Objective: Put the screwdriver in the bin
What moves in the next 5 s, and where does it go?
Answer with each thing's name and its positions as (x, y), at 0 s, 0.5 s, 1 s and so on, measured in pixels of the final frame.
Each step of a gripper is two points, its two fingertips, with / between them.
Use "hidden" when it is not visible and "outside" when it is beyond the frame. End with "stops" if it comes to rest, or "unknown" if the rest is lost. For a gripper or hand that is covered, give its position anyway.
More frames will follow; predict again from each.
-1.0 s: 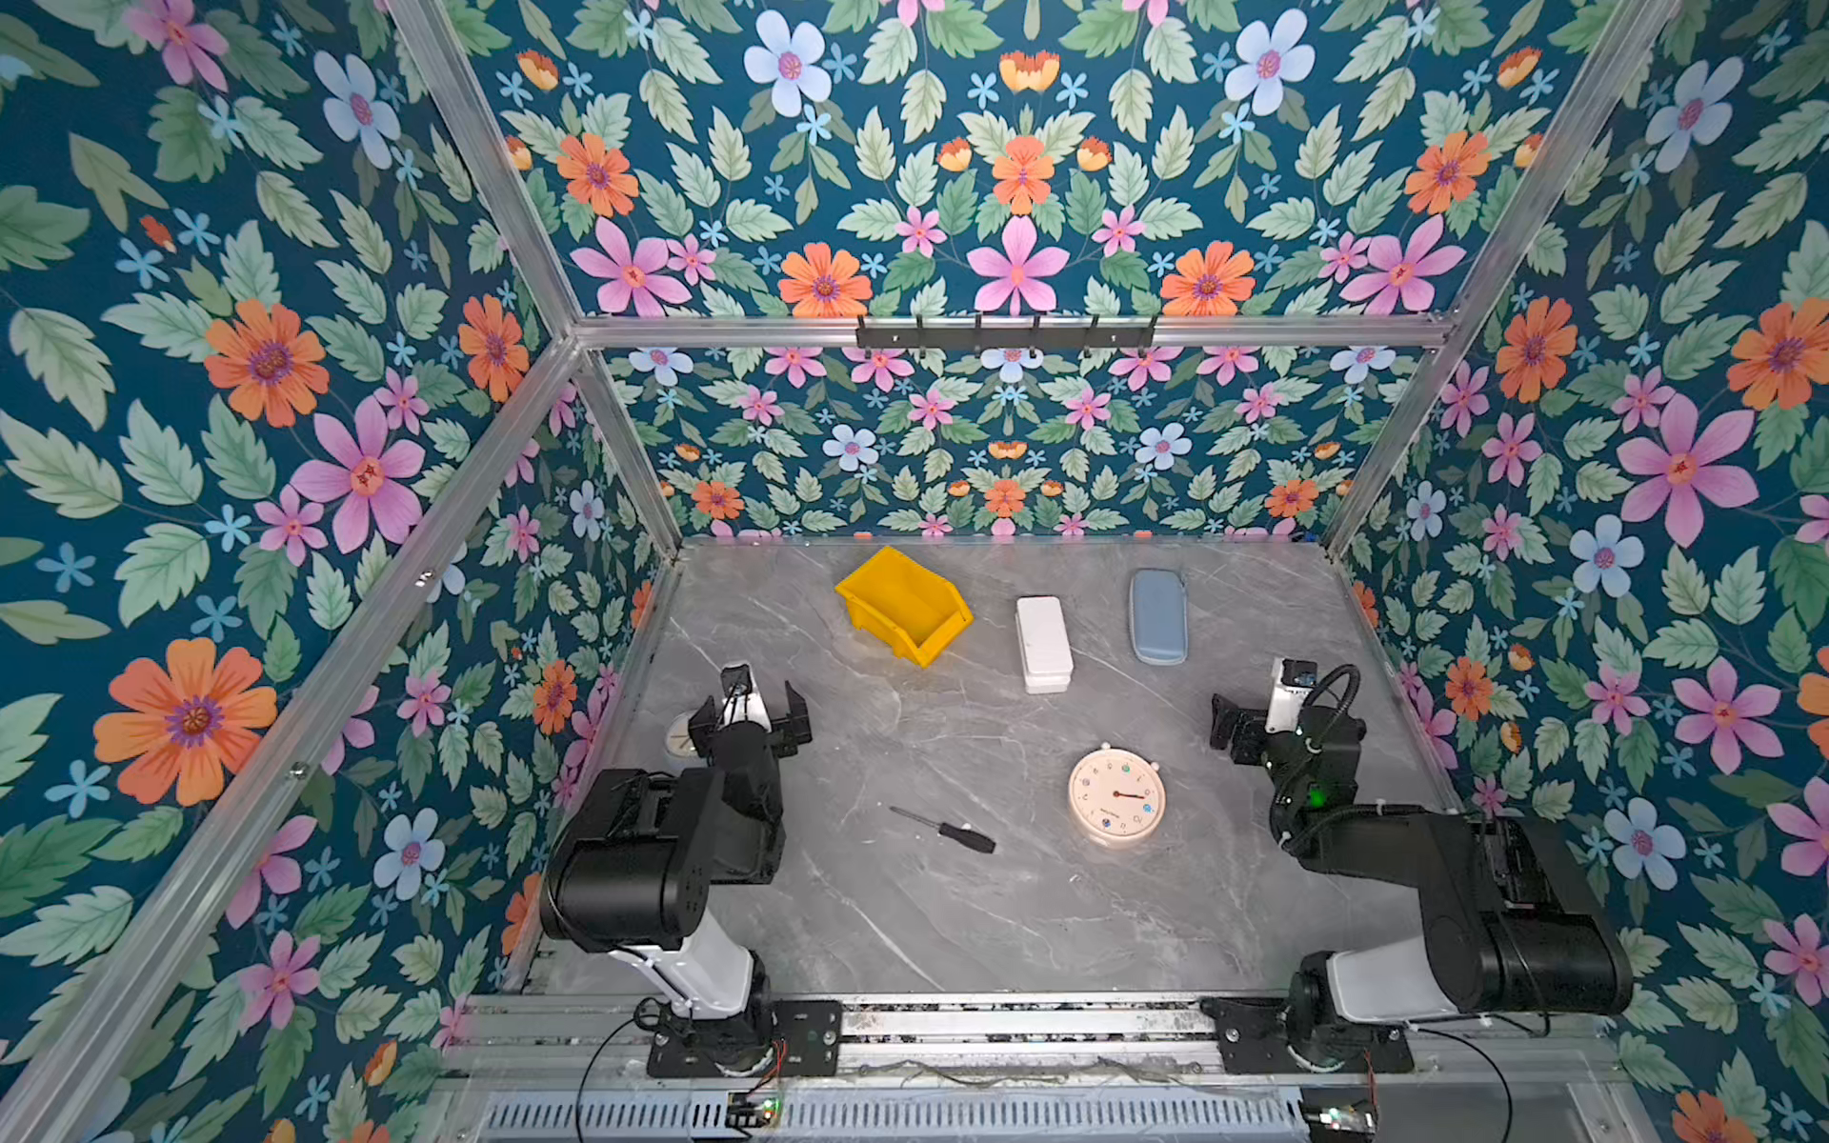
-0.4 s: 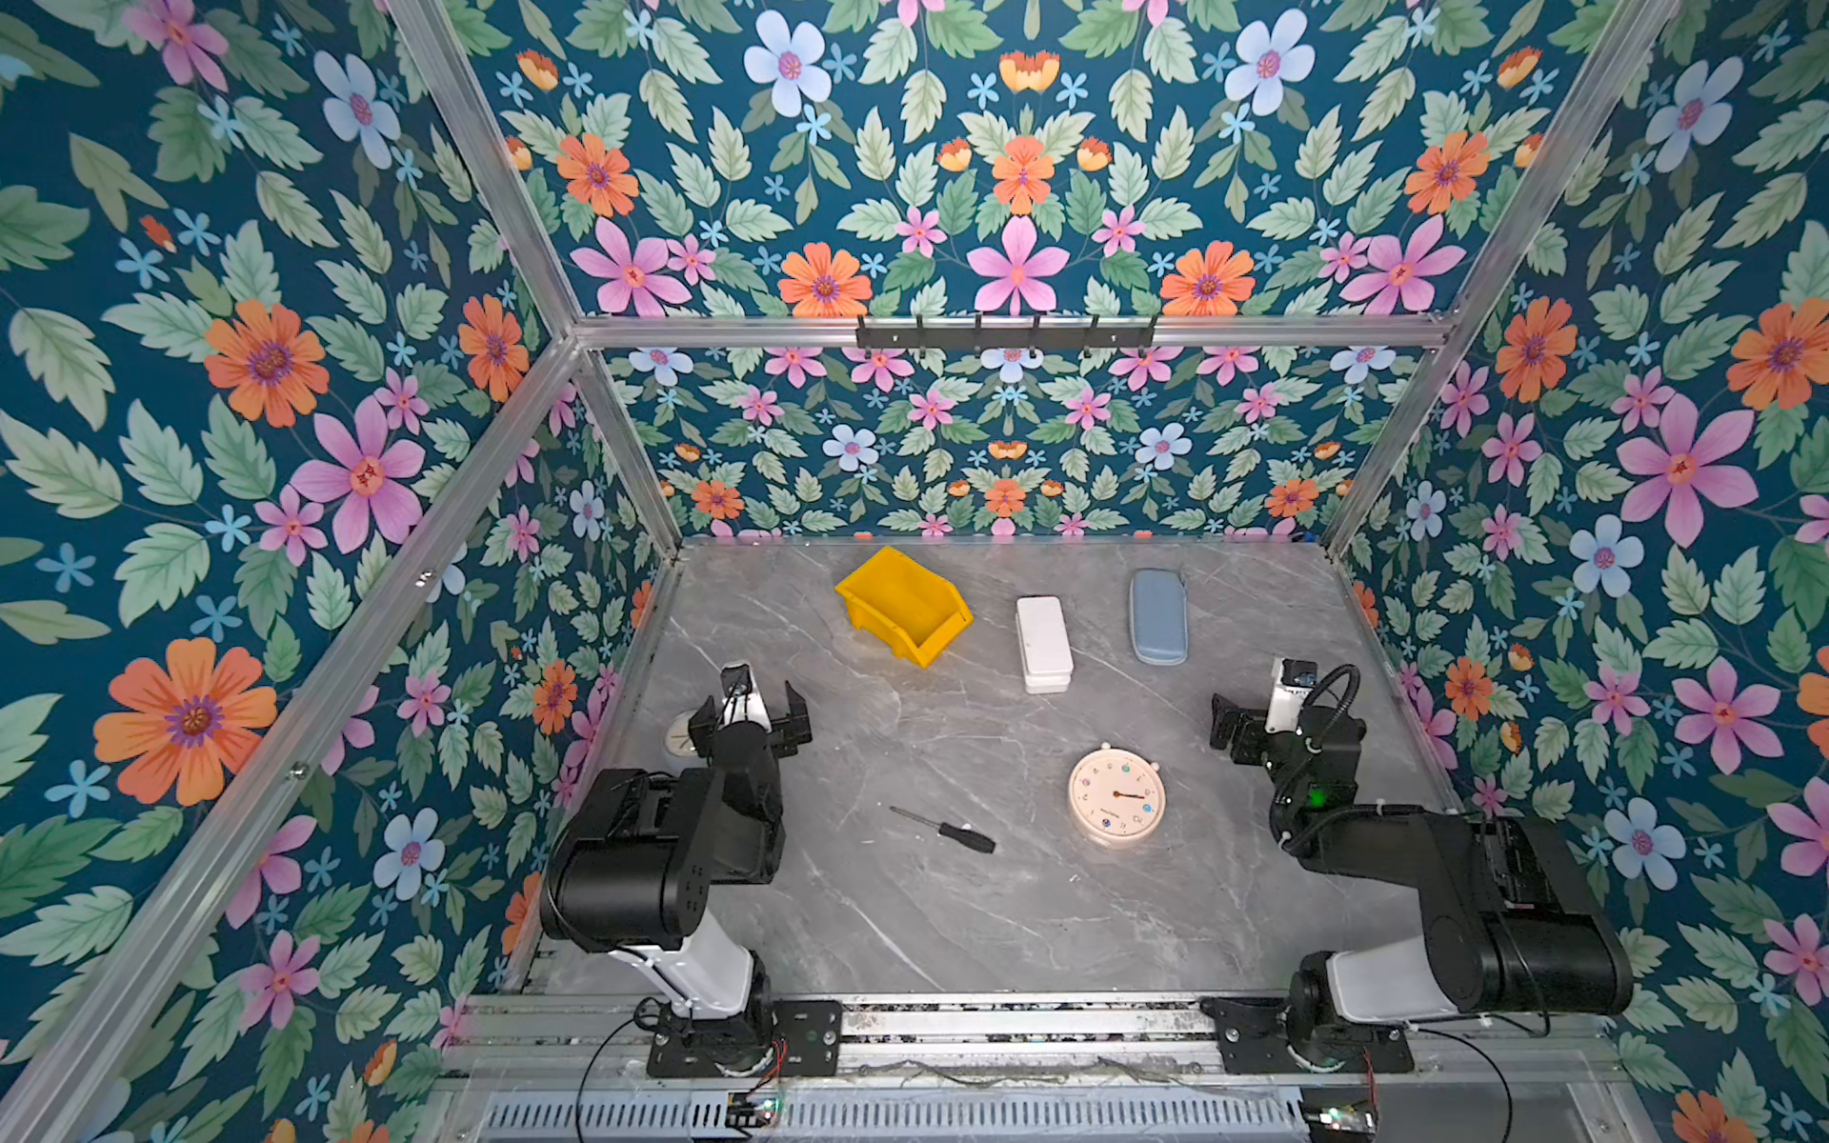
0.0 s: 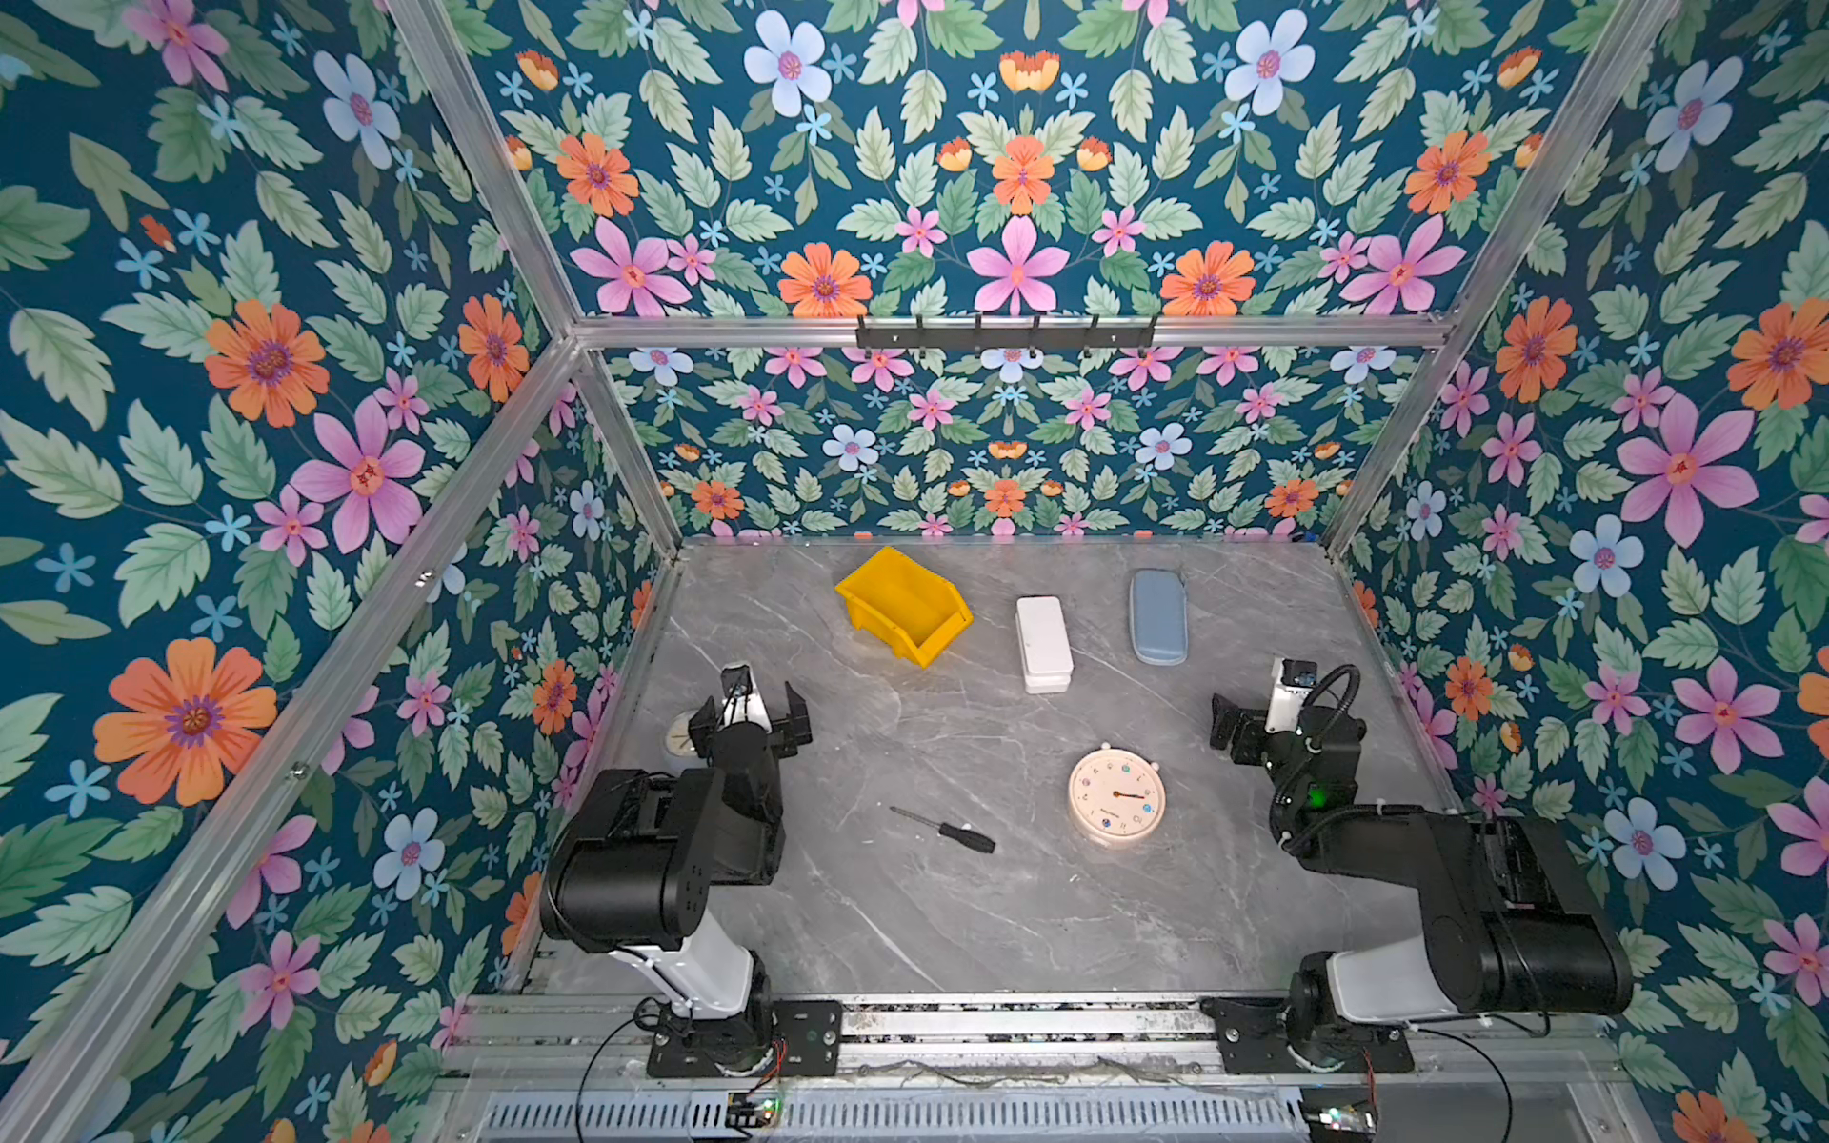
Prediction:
black-handled screwdriver: (946, 829) (946, 829) (946, 829) (946, 829) (946, 829) (946, 829) (946, 829) (946, 830) (944, 834) (938, 805) (924, 747)
left gripper: (709, 694)/(789, 680) (719, 654)/(802, 632) (789, 720)/(868, 680) (877, 820)/(914, 797) (906, 840)/(940, 854) (906, 840)/(943, 860) (910, 840)/(945, 856) (915, 842)/(944, 854) (919, 843)/(943, 852) (913, 818)/(936, 829) (900, 777)/(923, 775)
right gripper: (1215, 694)/(1212, 740) (1207, 670)/(1212, 727) (1166, 726)/(1198, 790) (1097, 817)/(1163, 872) (1089, 834)/(1163, 886) (1083, 837)/(1157, 889) (1083, 837)/(1157, 889) (1083, 837)/(1157, 889) (1083, 837)/(1157, 889) (1076, 830)/(1150, 882) (1068, 822)/(1142, 873)

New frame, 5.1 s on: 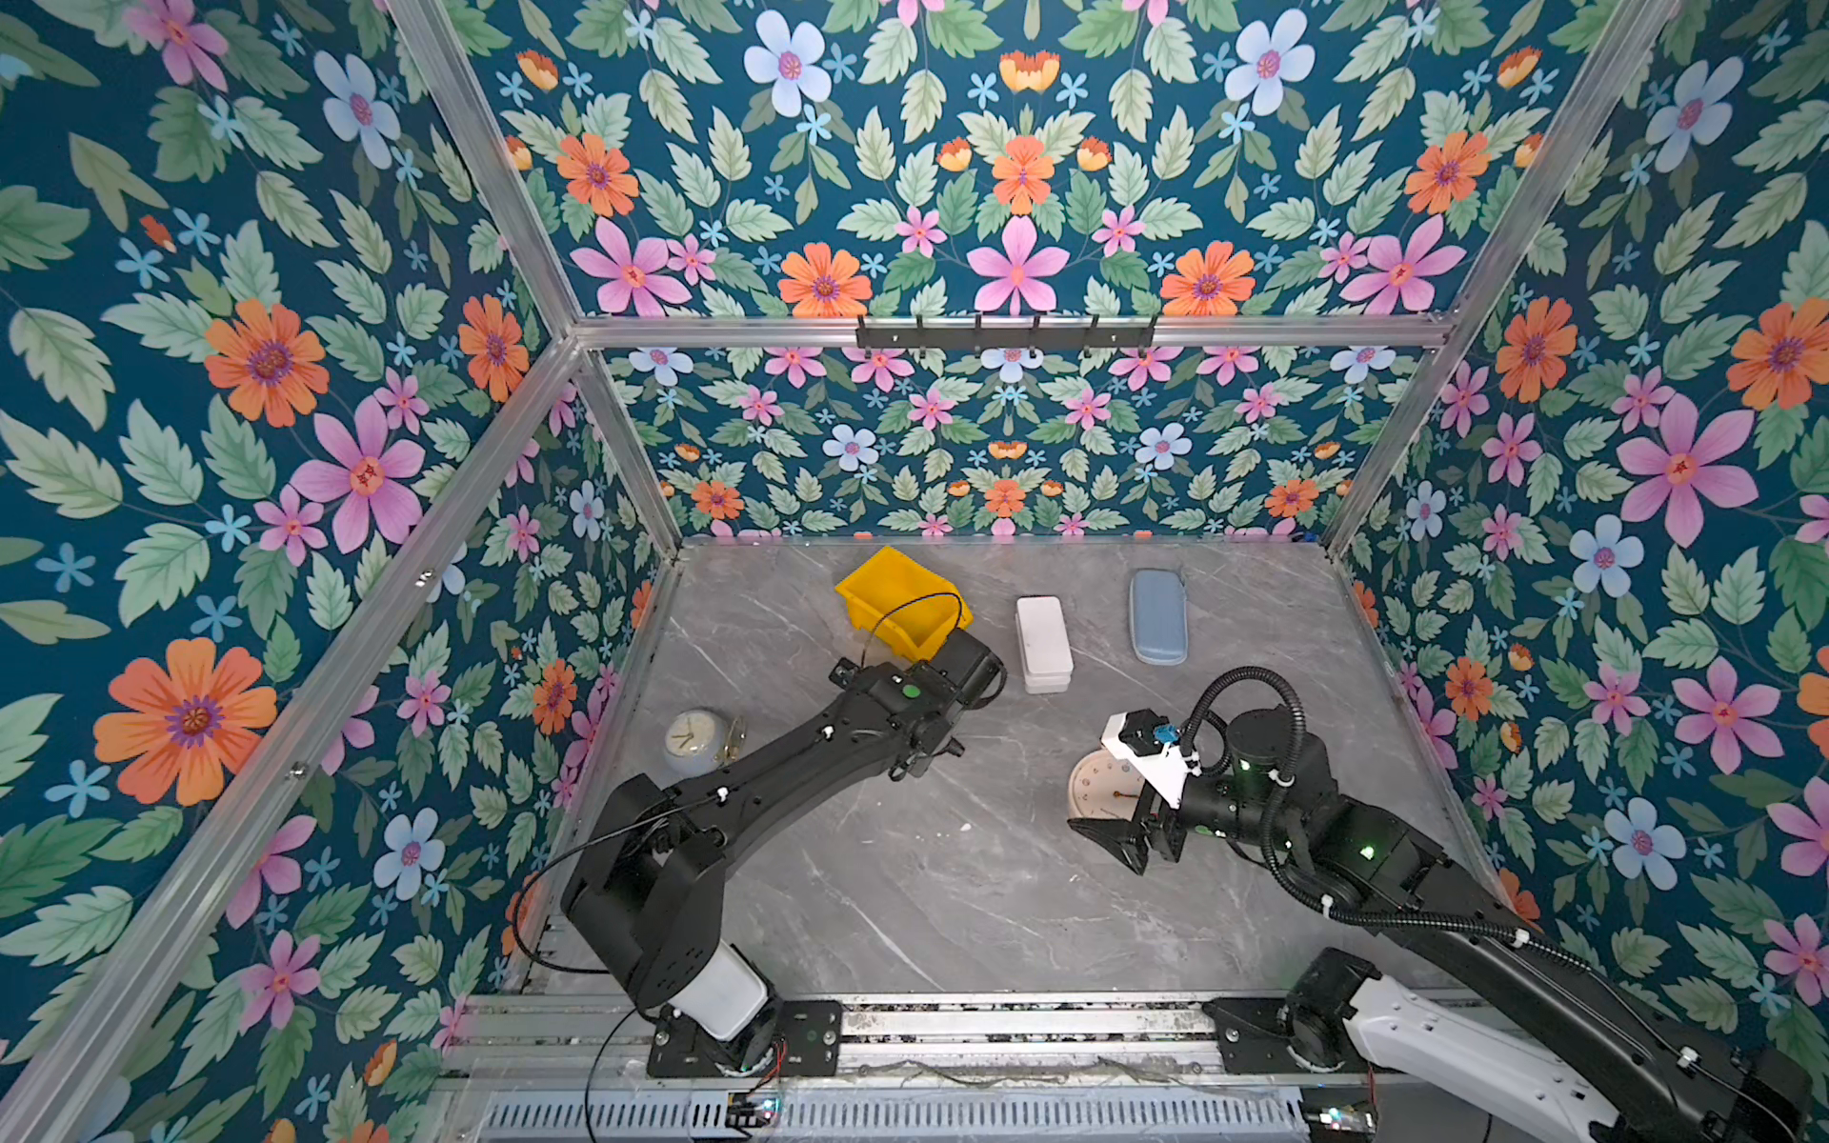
black-handled screwdriver: (920, 734) (911, 670) (904, 616) (902, 602) (897, 615) (892, 621) (898, 620) stops
left gripper: (897, 769)/(920, 763) (890, 702)/(911, 694) (893, 643)/(911, 634) (894, 624)/(911, 616) (891, 632)/(908, 623) (883, 634)/(906, 624) (864, 632)/(905, 616) (831, 637)/(898, 612) (775, 659)/(869, 633) (734, 693)/(818, 680) (714, 707)/(793, 691)
right gripper: (1066, 820)/(1140, 872) (1047, 770)/(1112, 829) (1032, 737)/(1088, 797) (1030, 733)/(1085, 793) (1041, 743)/(1095, 803) (1046, 746)/(1100, 806) (1045, 742)/(1100, 803) (1058, 732)/(1111, 797) (1126, 718)/(1157, 785) (1207, 711)/(1212, 771) (1216, 712)/(1219, 766)

